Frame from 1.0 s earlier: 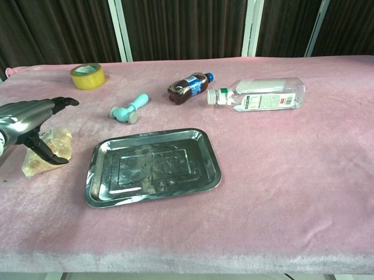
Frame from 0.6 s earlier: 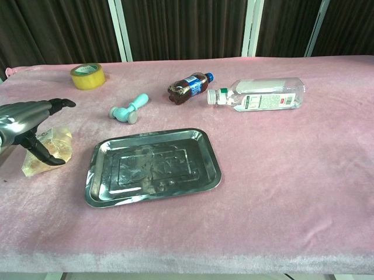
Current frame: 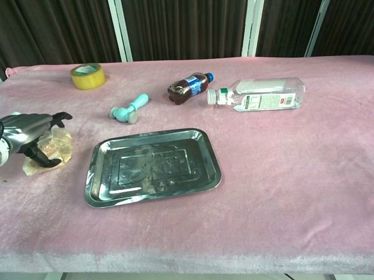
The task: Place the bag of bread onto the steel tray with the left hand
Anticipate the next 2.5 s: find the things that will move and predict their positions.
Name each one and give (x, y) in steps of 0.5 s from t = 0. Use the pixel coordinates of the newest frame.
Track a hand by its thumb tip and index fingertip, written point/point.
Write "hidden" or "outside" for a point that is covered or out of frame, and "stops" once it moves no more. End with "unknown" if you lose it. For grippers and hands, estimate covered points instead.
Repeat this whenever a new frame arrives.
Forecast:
clear bag of bread: (49, 150) (59, 136) (100, 120) (127, 164) (107, 177) (107, 177)
left robot hand: (61, 161)/(72, 117) (72, 138)/(77, 117) (110, 119)/(119, 92) (116, 159)/(126, 100) (65, 165)/(81, 107) (22, 155)/(37, 96)

